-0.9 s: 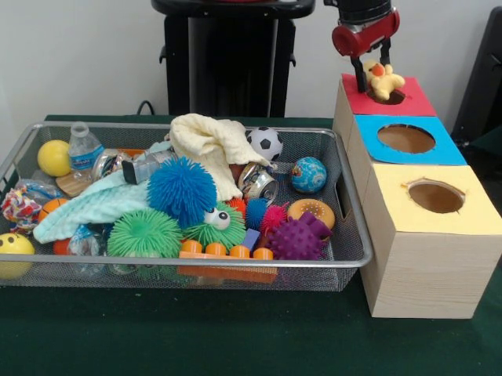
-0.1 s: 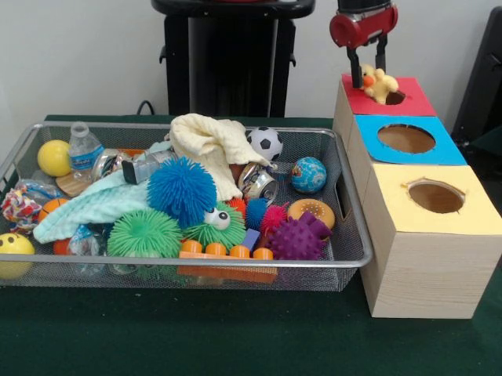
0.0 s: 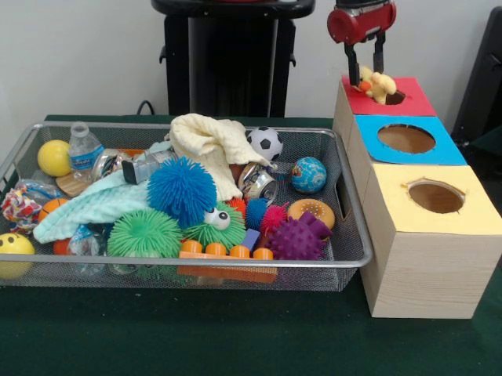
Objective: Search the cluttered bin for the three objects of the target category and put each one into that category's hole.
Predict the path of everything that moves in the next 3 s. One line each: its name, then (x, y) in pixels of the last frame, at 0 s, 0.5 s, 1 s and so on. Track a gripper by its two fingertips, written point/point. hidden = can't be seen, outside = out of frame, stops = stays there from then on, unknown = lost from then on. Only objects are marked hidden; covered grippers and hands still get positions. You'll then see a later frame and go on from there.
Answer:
gripper: (375, 73)/(359, 81) (369, 67)/(353, 73) (365, 66)/(349, 72) (365, 66)/(349, 71) (363, 64)/(347, 69) (360, 51)/(345, 55) (357, 46)/(340, 48)

